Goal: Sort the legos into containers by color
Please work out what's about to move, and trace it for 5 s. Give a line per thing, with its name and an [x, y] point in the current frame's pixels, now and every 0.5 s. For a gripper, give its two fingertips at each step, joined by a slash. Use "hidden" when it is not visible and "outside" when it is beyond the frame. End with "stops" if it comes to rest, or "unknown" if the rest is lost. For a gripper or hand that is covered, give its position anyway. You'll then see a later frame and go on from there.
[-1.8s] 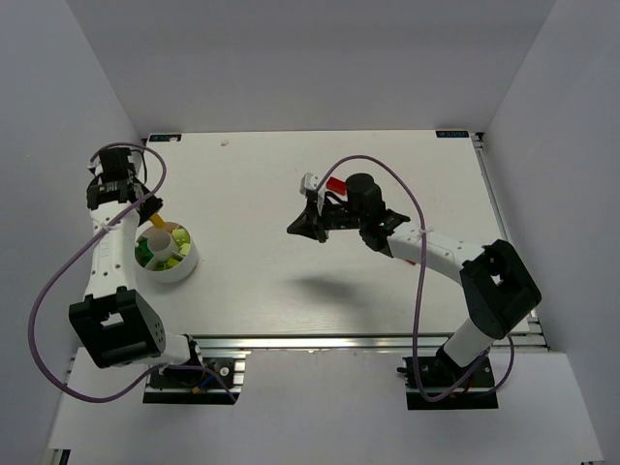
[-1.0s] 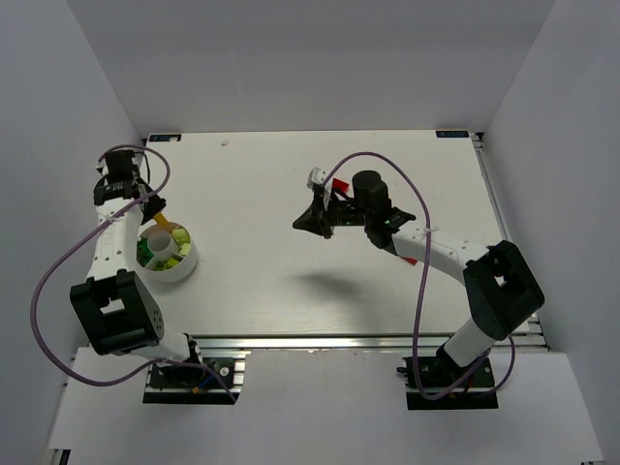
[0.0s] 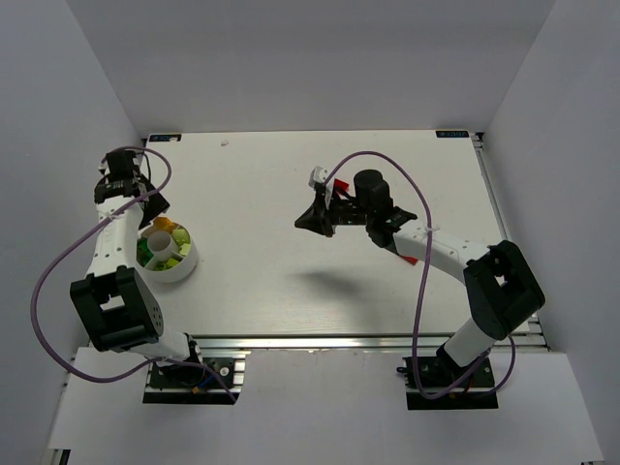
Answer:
robot's left gripper: [148, 221]/[162, 211] [149, 225]/[162, 215] [152, 227]/[159, 221] [150, 227]/[155, 224] [145, 225]/[157, 217] [152, 240]/[167, 227] [153, 235]/[166, 219] [155, 237]/[167, 222] [154, 231]/[163, 217] stops

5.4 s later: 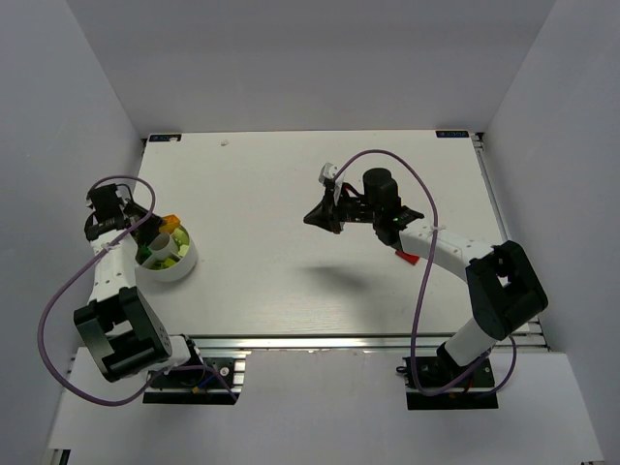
robot's left gripper: [158, 230]/[163, 222] [154, 228]/[159, 221] [151, 229]/[155, 221] [150, 231]/[153, 222] [149, 231]/[151, 222] [147, 232]/[149, 224] [150, 242]/[155, 226] [147, 235]/[153, 214] [159, 198]/[162, 188] [166, 200]/[175, 185] [167, 212]/[178, 197]
robot's right gripper: [304, 219]/[304, 218] [304, 219]/[305, 218] [305, 219]/[305, 218] [306, 222]/[307, 222] [307, 222]/[307, 221] [308, 220]/[309, 219] [310, 218]/[311, 218] [312, 221]/[312, 220] [320, 214]/[335, 195] [381, 240]/[402, 222] [395, 260]/[412, 242]

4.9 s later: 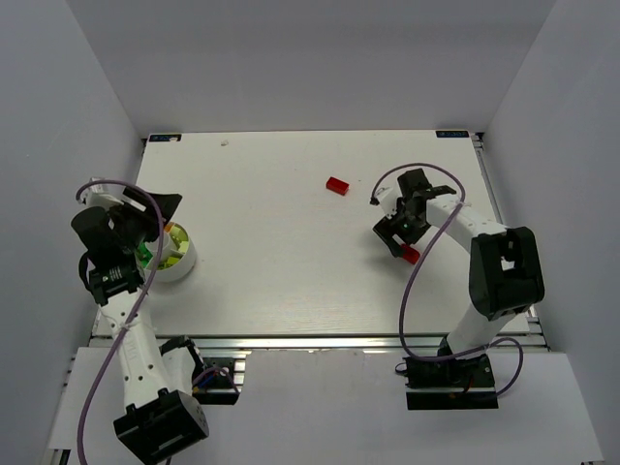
red lego brick: [408, 254] [407, 255] [313, 233] [232, 216] [214, 214] [215, 221] [216, 227] [221, 228] [223, 229] [200, 231] [167, 229]
robot's left gripper: [168, 210]/[178, 195] [163, 213]/[175, 198] [142, 186]/[159, 167] [143, 179]/[152, 169] [181, 221]/[192, 202] [205, 225]/[217, 207] [209, 223]/[216, 213] [218, 225]/[222, 219] [222, 227]/[227, 221] [195, 228]/[202, 222] [149, 227]/[156, 221]
robot's right gripper: [395, 255]/[412, 237] [403, 257]/[408, 251] [321, 227]/[323, 217] [209, 218]/[210, 208] [212, 217]/[212, 207] [213, 225]/[212, 215] [212, 231]/[210, 220] [216, 234]/[214, 224] [220, 245]/[213, 218] [243, 234]/[242, 208] [281, 233]/[281, 233]

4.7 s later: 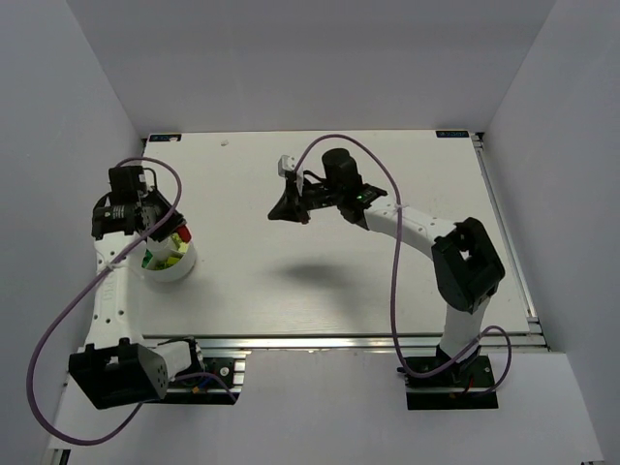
red lego brick: [182, 232] [153, 227] [155, 234] hidden hidden hidden hidden hidden hidden hidden hidden
red lego brick: hidden [337, 186] [337, 186] [337, 186] [337, 186] [337, 186] [336, 191] [334, 198] [307, 209] [280, 220] [268, 228]
robot's left gripper: [175, 227]/[183, 221] [145, 222]/[152, 216] [147, 227]/[153, 220] [144, 238]/[157, 225] [150, 213]/[150, 212] [161, 214]/[173, 197] [169, 215]/[180, 197] [181, 215]/[189, 198] [229, 222]/[237, 206] [249, 226]/[259, 210] [261, 230]/[270, 216]
robot's right gripper: [267, 217]/[267, 217] [288, 236]/[288, 236] [297, 228]/[298, 225] [300, 230]/[303, 214] [306, 210]/[320, 189] [331, 192]/[350, 176] [332, 200]/[348, 184] [337, 196]/[343, 190] [308, 213]/[308, 204] [287, 227]/[286, 219] [273, 235]/[273, 226]

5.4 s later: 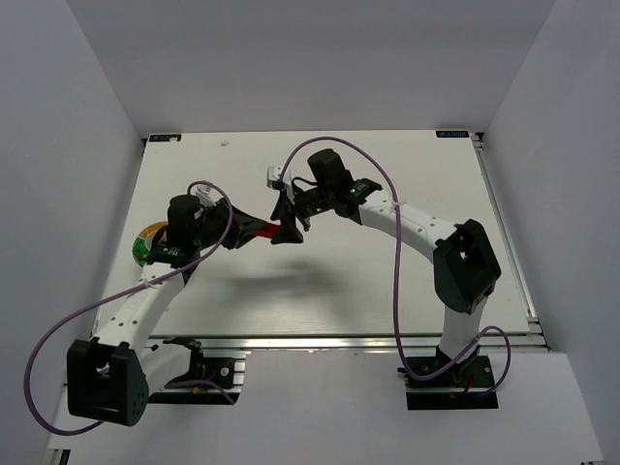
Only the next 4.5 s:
red lego brick: [268, 231] [197, 214] [165, 228] [154, 238] [157, 239] stops
robot's left gripper: [264, 229]/[267, 223] [195, 211]/[202, 205] [139, 237]/[147, 231] [141, 234]/[149, 228] [144, 237]/[151, 231] [135, 237]/[161, 215] [161, 197]/[183, 178] [188, 190]/[206, 176] [194, 196]/[212, 182] [191, 197]/[210, 183]
robot's right gripper: [271, 241]/[271, 219] [286, 227]/[286, 227] [291, 230]/[291, 230] [295, 229]/[295, 229] [298, 229]/[298, 229] [298, 229]/[298, 229] [341, 190]/[358, 173] [387, 169]/[409, 161] [399, 172]/[426, 169] [395, 171]/[421, 167]

